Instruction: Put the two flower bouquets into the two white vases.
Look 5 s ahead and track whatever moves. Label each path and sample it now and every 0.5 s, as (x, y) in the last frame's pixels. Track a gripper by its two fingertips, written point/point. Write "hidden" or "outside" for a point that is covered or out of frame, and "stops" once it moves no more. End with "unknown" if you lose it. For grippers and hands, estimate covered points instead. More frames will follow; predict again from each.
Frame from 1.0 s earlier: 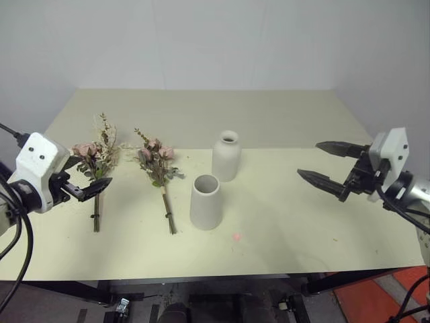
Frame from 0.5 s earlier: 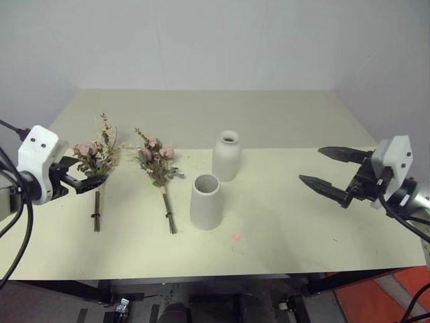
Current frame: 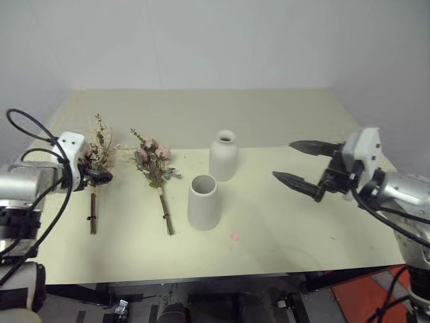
pink rose bouquet with cream sprigs: (99, 163) (99, 163) (119, 115) (139, 68) (165, 34) (198, 46) (228, 48) (242, 55) (239, 86) (265, 96) (265, 96)
left gripper: (112, 177)/(89, 166) (114, 185)/(98, 177) (138, 137)/(127, 132) (162, 89)/(156, 87) (186, 49)/(183, 48) (218, 68)/(216, 67) (241, 75)/(239, 73) (251, 84)/(242, 83) (257, 116)/(233, 103) (220, 112)/(206, 85) (192, 145)/(181, 125)
right gripper: (272, 172)/(289, 144) (253, 173)/(267, 143) (257, 173)/(273, 145) (260, 174)/(278, 146) (265, 175)/(286, 149) (272, 174)/(295, 148) (275, 176)/(300, 151) (277, 178)/(301, 155) (282, 182)/(306, 161) (286, 183)/(309, 162) (297, 189)/(320, 168)

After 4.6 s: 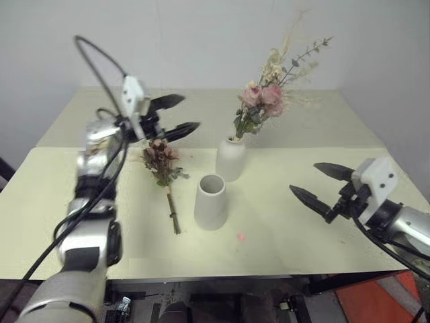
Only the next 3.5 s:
pink rose bouquet with small daisy: (161, 172) (163, 172) (166, 172) (170, 156) (180, 115) (191, 74) (205, 83) (217, 91)
left gripper: (200, 123)/(185, 97) (190, 150)/(179, 132) (181, 177)/(173, 168) (183, 177)/(180, 174) (196, 150)/(193, 146) (208, 122)/(205, 118) (217, 134)/(214, 130) (222, 143)/(220, 138)
right gripper: (290, 186)/(313, 165) (299, 190)/(322, 168) (309, 194)/(331, 172) (312, 196)/(334, 173) stops

